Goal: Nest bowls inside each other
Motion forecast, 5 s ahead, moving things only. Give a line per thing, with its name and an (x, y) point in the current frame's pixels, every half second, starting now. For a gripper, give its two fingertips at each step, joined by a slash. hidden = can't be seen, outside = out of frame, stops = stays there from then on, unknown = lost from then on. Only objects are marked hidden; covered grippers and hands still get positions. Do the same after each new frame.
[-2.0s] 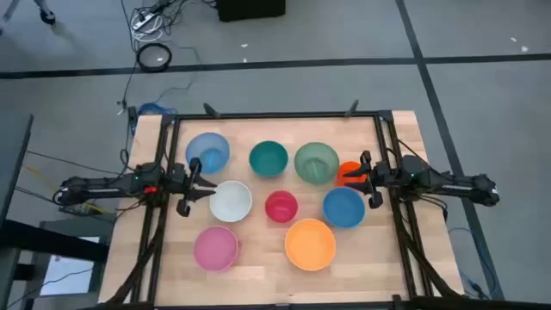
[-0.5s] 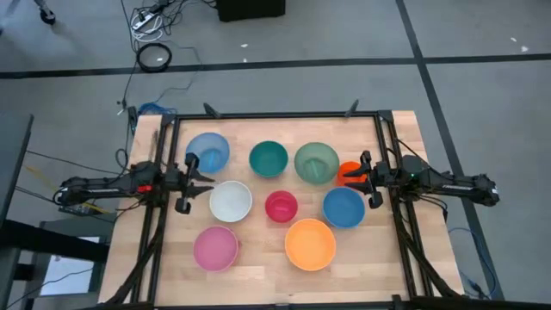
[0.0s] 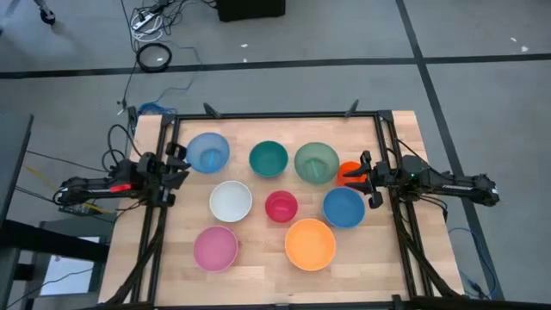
robot's left gripper: (190, 166)/(189, 173) (192, 169)/(190, 176) (190, 165)/(188, 172) (188, 159)/(186, 165) (191, 156)/(189, 162) (216, 149)/(217, 156) (213, 142)/(215, 147) (199, 162)/(199, 168) (201, 168)/(201, 174) (201, 170)/(201, 176) (209, 173)/(209, 173)
robot's right gripper: (345, 183)/(343, 176) (357, 173)/(353, 167) (361, 158)/(360, 152) (354, 147)/(356, 141) (352, 147)/(354, 142) (349, 137)/(352, 132) (332, 138)/(337, 133) (334, 137)/(339, 131) (334, 142)/(340, 133) (333, 144)/(340, 135) (334, 147)/(340, 138)

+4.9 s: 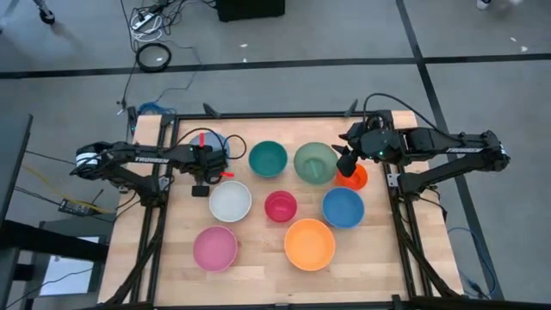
translucent blue bowl: (208, 152) (224, 122) (288, 133) (302, 144) (313, 153) (311, 157) (310, 160) (309, 160) (307, 159) (307, 159) (313, 158)
robot's left gripper: (209, 174)/(209, 175) (227, 148)/(227, 148) (285, 158)/(285, 158) (309, 171)/(309, 171) (309, 168)/(308, 172) (313, 170)/(312, 176) (281, 164)/(280, 171) (263, 132)/(263, 140) (228, 117)/(228, 125) stops
robot's right gripper: (333, 146)/(339, 137) (337, 142)/(343, 134) (339, 141)/(345, 132) (341, 149)/(346, 139) (341, 151)/(346, 141) (339, 153)/(345, 143) (332, 161)/(339, 154) (310, 171)/(315, 166) (303, 176)/(308, 171) (310, 178)/(313, 175) (310, 177)/(311, 176)

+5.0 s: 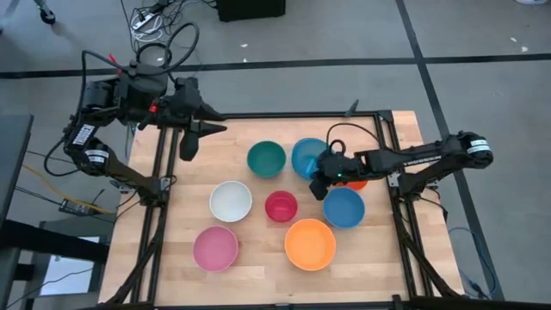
large light orange bowl: (310, 245) (310, 245) (310, 245) (310, 245) (310, 245) (310, 245) (310, 245) (310, 245) (311, 242) (309, 224) (299, 171)
solid blue bowl: (343, 208) (343, 208) (343, 208) (343, 208) (343, 208) (343, 208) (343, 208) (348, 207) (353, 207) stops
robot's left gripper: (225, 119)/(226, 128) (225, 120)/(225, 129) (224, 122)/(224, 131) (216, 140)/(217, 147) (227, 174)/(227, 181) (237, 160)/(239, 167) (241, 163)/(242, 170) (241, 163)/(242, 170) (241, 162)/(242, 170) (241, 161)/(242, 168) (241, 158)/(242, 165)
robot's right gripper: (310, 177)/(311, 176) (296, 169)/(296, 168) (296, 170)/(296, 170) (329, 148)/(329, 148) (343, 180)/(343, 180) (325, 215)/(326, 208) (320, 222)/(319, 212) (317, 229)/(316, 220) (315, 225)/(315, 224) (306, 199)/(306, 199) (308, 148)/(308, 148)

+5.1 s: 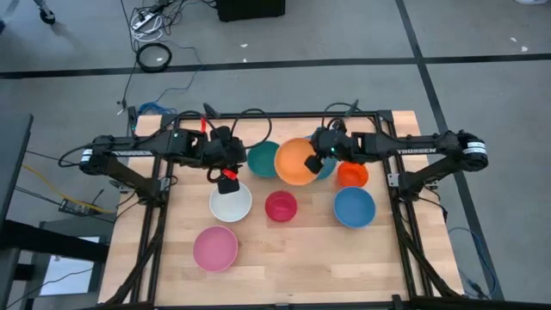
large light orange bowl: (298, 161) (310, 160) stops
white bowl: (231, 201) (231, 201) (231, 201) (231, 201) (231, 201) (231, 201) (231, 201) (232, 202) (232, 202) (229, 206) (261, 172)
robot's left gripper: (241, 158)/(242, 165) (241, 158)/(242, 165) (240, 156)/(241, 163) (219, 166)/(219, 173) (216, 182)/(216, 189) (217, 186)/(218, 192) (219, 188)/(221, 194) (218, 187)/(220, 192) (220, 186)/(223, 192) (224, 190)/(224, 190) (256, 152)/(256, 153)
robot's right gripper: (310, 143)/(310, 143) (325, 146)/(326, 145) (338, 155)/(346, 149) (349, 149)/(355, 142) (336, 169)/(339, 159) stops

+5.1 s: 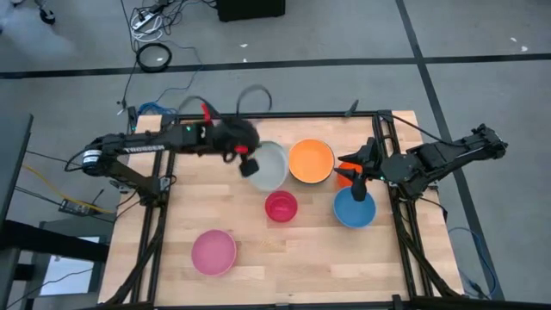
white bowl: (266, 166) (289, 163) (307, 161) (312, 162) stops
solid blue bowl: (355, 208) (355, 208) (355, 208) (355, 208) (355, 208) (355, 208) (355, 208) (349, 203) (343, 199) (334, 188) (325, 175)
robot's left gripper: (261, 144)/(261, 144) (293, 145)/(293, 145) (297, 140)/(299, 143) (279, 135)/(282, 141) (226, 138)/(229, 144) (206, 162)/(209, 167) (209, 176)/(212, 182) (212, 175)/(215, 181) (211, 174)/(214, 179) (212, 174)/(215, 180) (206, 201)/(208, 207)
robot's right gripper: (335, 169)/(338, 159) (336, 162)/(341, 152) (336, 164)/(341, 155) (364, 171)/(371, 164) (367, 195)/(376, 187) (366, 196)/(375, 187) (363, 201)/(370, 193) (363, 203)/(368, 198) (355, 190)/(355, 190) (323, 143)/(323, 143) (317, 149)/(317, 149)

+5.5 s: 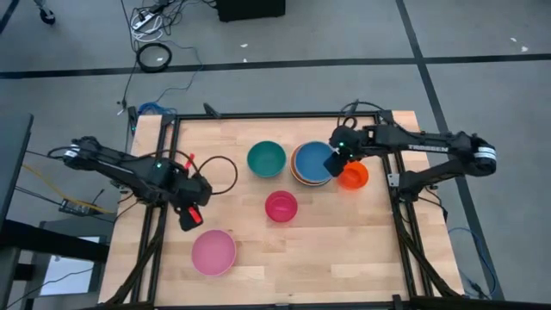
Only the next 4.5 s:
light pink bowl: (214, 252) (214, 252) (214, 252) (214, 252) (227, 238) (261, 197) (295, 168) (312, 164) stops
robot's left gripper: (192, 207)/(194, 214) (199, 216)/(201, 221) (203, 230)/(205, 236) (210, 233)/(212, 239) (223, 223)/(224, 223) (263, 179)/(263, 179) (293, 146)/(293, 146) (314, 146)/(314, 146) (306, 138)/(307, 139) (304, 143)/(305, 146)

